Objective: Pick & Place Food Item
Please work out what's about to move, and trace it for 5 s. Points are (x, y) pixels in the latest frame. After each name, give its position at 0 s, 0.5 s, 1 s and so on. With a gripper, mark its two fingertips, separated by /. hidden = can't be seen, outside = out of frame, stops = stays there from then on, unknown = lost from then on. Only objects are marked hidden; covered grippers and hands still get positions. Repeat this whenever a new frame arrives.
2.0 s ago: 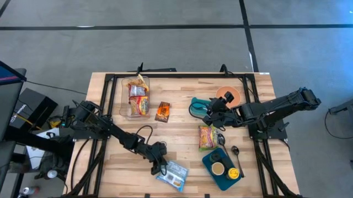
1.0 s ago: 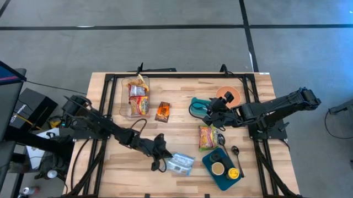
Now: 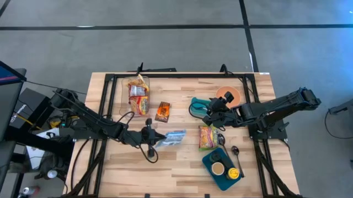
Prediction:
light blue snack bag: (171, 139) (170, 130) (161, 114) (148, 102) (142, 101) (138, 102) (137, 104) (136, 107) stops
robot's left gripper: (167, 137)/(167, 137) (166, 128)/(166, 128) (155, 111)/(155, 111) (143, 97)/(143, 97) (137, 94)/(137, 94) (134, 93)/(134, 93) (134, 99)/(134, 99) (132, 100)/(132, 100) (131, 103)/(131, 103) (133, 103)/(133, 103) (136, 104)/(136, 104)

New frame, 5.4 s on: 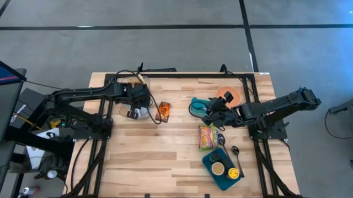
robot's left gripper: (143, 102)/(143, 102) (142, 102)/(142, 102) (143, 103)/(143, 103) (143, 103)/(143, 103) (143, 102)/(143, 102) (142, 99)/(143, 103) (144, 97)/(144, 103) (154, 93)/(155, 96) (164, 99)/(164, 99) (169, 118)/(169, 118) (168, 127)/(168, 127)

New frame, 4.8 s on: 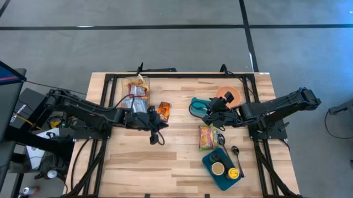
robot's right gripper: (205, 103)/(209, 99) (202, 108)/(206, 104) (196, 116)/(200, 113) (201, 121)/(204, 119) (216, 123)/(218, 121) (221, 123)/(223, 121) (219, 127)/(221, 126) (218, 128)/(219, 127) (217, 126)/(219, 125) (216, 126)/(221, 124) (212, 130)/(217, 127)

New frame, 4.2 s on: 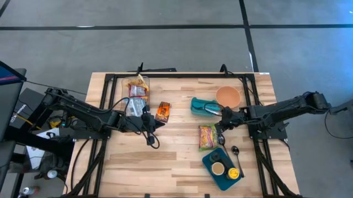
green and yellow snack bag: (208, 137) (207, 139) (207, 140) (206, 140) (204, 140) (200, 131) (196, 128) (192, 125) (188, 122) (183, 124) (180, 126)
robot's left gripper: (165, 124)/(165, 124) (165, 124)/(165, 124) (165, 124)/(165, 124) (165, 124)/(165, 124) (165, 124)/(165, 124) (165, 123)/(165, 123) (165, 123)/(165, 123) (165, 123)/(165, 123) (165, 122)/(166, 123) (164, 121)/(165, 125) (168, 121)/(170, 129)
robot's right gripper: (217, 127)/(220, 126) (215, 128)/(221, 125) (212, 130)/(216, 127) (210, 128)/(210, 128) (207, 127)/(207, 127) (205, 121)/(205, 121) (202, 119)/(202, 119) (201, 116)/(201, 116) (193, 117)/(193, 117) (185, 121)/(185, 121) (185, 122)/(185, 122)

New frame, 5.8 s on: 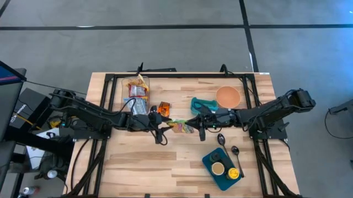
green and yellow snack bag: (180, 126) (181, 127) (180, 126) (180, 126) (179, 125) (178, 124) (165, 103) (147, 82) (139, 77) (136, 77) (129, 74)
robot's left gripper: (172, 120)/(173, 126) (172, 122)/(173, 124) (172, 122)/(173, 123) (172, 122)/(173, 123) (172, 123)/(172, 123) (171, 121)/(171, 121) (156, 104)/(156, 104) (138, 79)/(138, 80) (130, 73)/(130, 73) (132, 74)/(132, 75) (124, 71)/(124, 71)
robot's right gripper: (185, 122)/(185, 122) (185, 122)/(185, 122) (185, 123)/(185, 122) (185, 124)/(186, 121) (187, 120)/(188, 116) (191, 122)/(192, 118) stops

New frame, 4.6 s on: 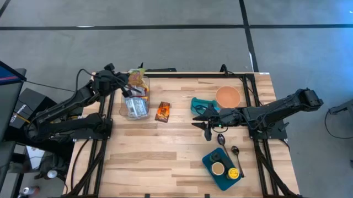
green and yellow snack bag: (136, 78) (128, 73) (126, 75) (122, 75) (124, 79) (125, 83) (126, 85) stops
robot's left gripper: (130, 73)/(130, 73) (122, 71)/(122, 71) (119, 76)/(119, 76) (116, 76)/(116, 76) (115, 80)/(115, 80) (122, 85)/(122, 85) (125, 90)/(125, 90) (125, 90)/(125, 90) (121, 87)/(125, 88) (123, 82)/(127, 83) (135, 82)/(138, 83)

